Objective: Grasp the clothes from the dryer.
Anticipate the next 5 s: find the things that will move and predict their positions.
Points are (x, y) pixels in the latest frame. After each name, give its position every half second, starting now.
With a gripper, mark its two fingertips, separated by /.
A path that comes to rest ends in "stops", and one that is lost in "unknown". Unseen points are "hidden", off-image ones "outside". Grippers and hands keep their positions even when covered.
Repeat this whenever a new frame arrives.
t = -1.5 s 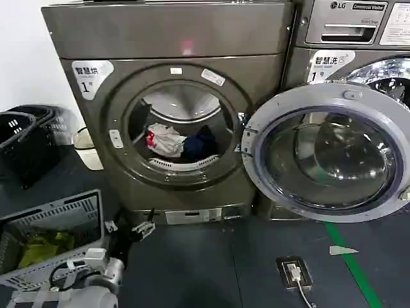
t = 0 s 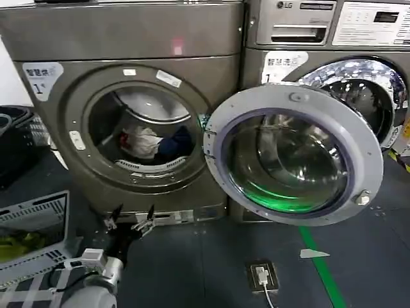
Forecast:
white garment with red print: (140, 143) (140, 150) (138, 157) (134, 166) (130, 176) (128, 187) (127, 195) stops
black two-finger gripper: (122, 205)/(153, 205) (120, 202)/(152, 202) (119, 201)/(151, 201) (118, 200)/(150, 201) (116, 201)/(150, 201) (115, 201)/(149, 201) (115, 195)/(148, 196) (116, 173)/(146, 175) (114, 162)/(140, 164) (114, 162)/(138, 162) (110, 168)/(134, 168)

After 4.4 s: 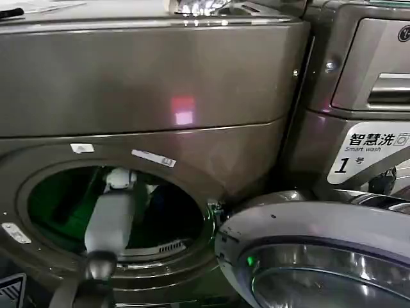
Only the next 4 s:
white garment with red print: (127, 195) (127, 195) (127, 195) (127, 195) (128, 194) (133, 188) (138, 181) stops
black two-finger gripper: (115, 160)/(138, 161) (111, 167)/(135, 167) (108, 175)/(132, 174) (111, 181)/(128, 180) (120, 178)/(127, 178) (129, 168)/(134, 168) (134, 158)/(140, 159) stops

